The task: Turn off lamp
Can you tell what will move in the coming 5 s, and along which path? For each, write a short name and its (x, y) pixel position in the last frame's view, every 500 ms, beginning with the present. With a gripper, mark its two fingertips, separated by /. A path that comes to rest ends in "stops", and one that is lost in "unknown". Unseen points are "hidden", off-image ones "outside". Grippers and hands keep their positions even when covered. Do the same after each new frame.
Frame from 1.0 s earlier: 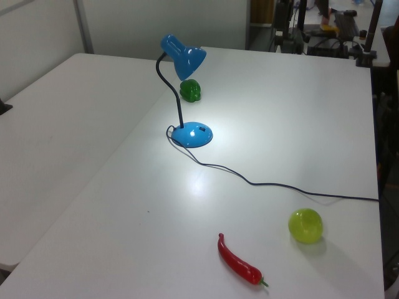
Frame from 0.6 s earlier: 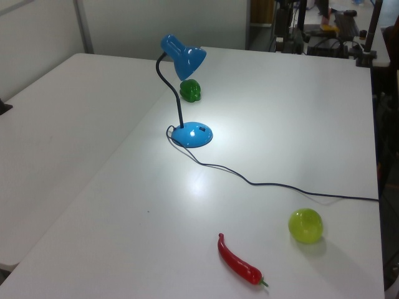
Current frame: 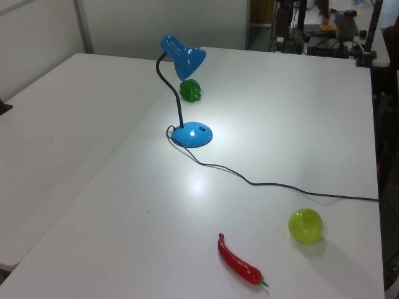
gripper: (284, 41)/(279, 49) (279, 44)/(276, 51) (279, 52)/(278, 55) (275, 63)/(275, 63) (262, 74)/(262, 74) (242, 89)/(242, 89) (222, 104)/(222, 104) (208, 117)/(208, 117) (204, 125)/(204, 125) stops

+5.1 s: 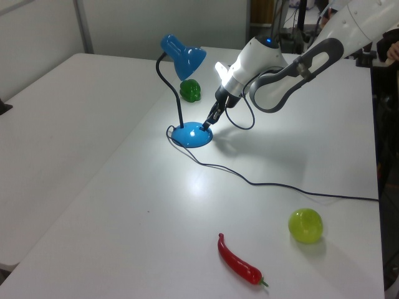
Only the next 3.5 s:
gripper: (205, 127)/(205, 127) (205, 128)/(205, 128) (205, 128)/(205, 128) (206, 128)/(206, 128) (206, 129)/(206, 129) (236, 123)/(235, 124) (281, 75)/(278, 83) (292, 45)/(286, 54)

